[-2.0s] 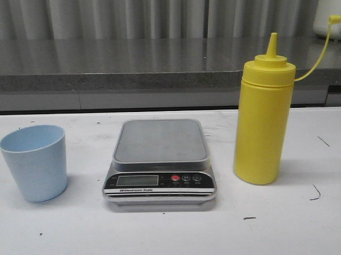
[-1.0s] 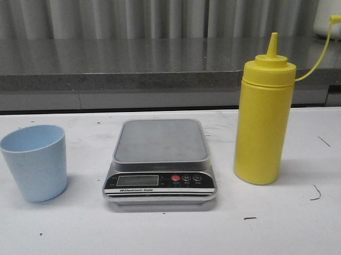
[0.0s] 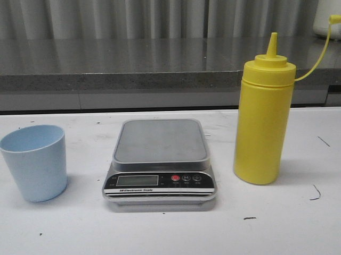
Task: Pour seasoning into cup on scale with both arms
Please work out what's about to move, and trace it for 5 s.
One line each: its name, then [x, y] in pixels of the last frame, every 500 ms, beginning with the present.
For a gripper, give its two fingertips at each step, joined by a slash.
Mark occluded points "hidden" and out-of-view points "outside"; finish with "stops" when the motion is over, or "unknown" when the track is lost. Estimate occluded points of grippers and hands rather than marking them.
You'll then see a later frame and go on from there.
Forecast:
light blue plastic cup: [36, 163] [36, 163] [36, 163] [36, 163] [36, 163] [36, 163] [41, 159] [79, 100] [127, 87] [153, 108] [153, 109]
robot's left gripper: outside outside outside outside outside/[28, 124] [14, 140]/[44, 146] [17, 149]/[26, 151] [44, 92]/[45, 93] [112, 75]/[114, 75] [138, 93]/[140, 93] [134, 91]/[151, 94]

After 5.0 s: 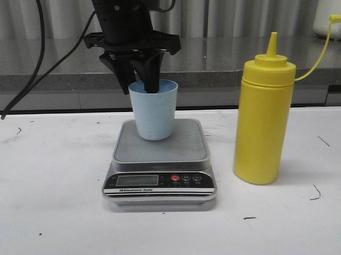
robot's left gripper: [134, 91]/[151, 94] [101, 38]/[120, 38] outside outside outside stops
robot's right gripper: outside outside outside outside outside outside outside outside [283, 135]/[325, 125] [251, 125]/[289, 120] [231, 126]/[265, 120]

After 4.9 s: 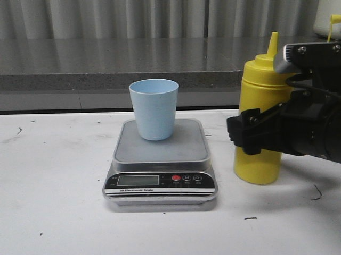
yellow squeeze bottle: [264, 116] [269, 115] [261, 97] [252, 79] [244, 63] [247, 60] [249, 58] [266, 57] [269, 70] [272, 83] [267, 93]
robot's right gripper: [232, 124]/[267, 118] [235, 126]/[264, 121] [222, 78]/[249, 68] [228, 70]/[245, 52] [241, 83]/[241, 57] [243, 65]/[234, 40] [239, 71]/[242, 45] [256, 61]/[281, 48] [245, 83]/[272, 73] [239, 91]/[266, 86] [239, 103]/[265, 98]

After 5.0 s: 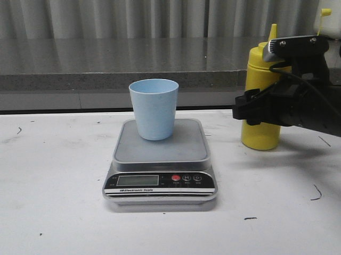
robot's right gripper: [238, 103]/[264, 99] [238, 97]/[270, 92] [262, 125]/[298, 120] [324, 100]/outside outside outside outside outside outside outside outside

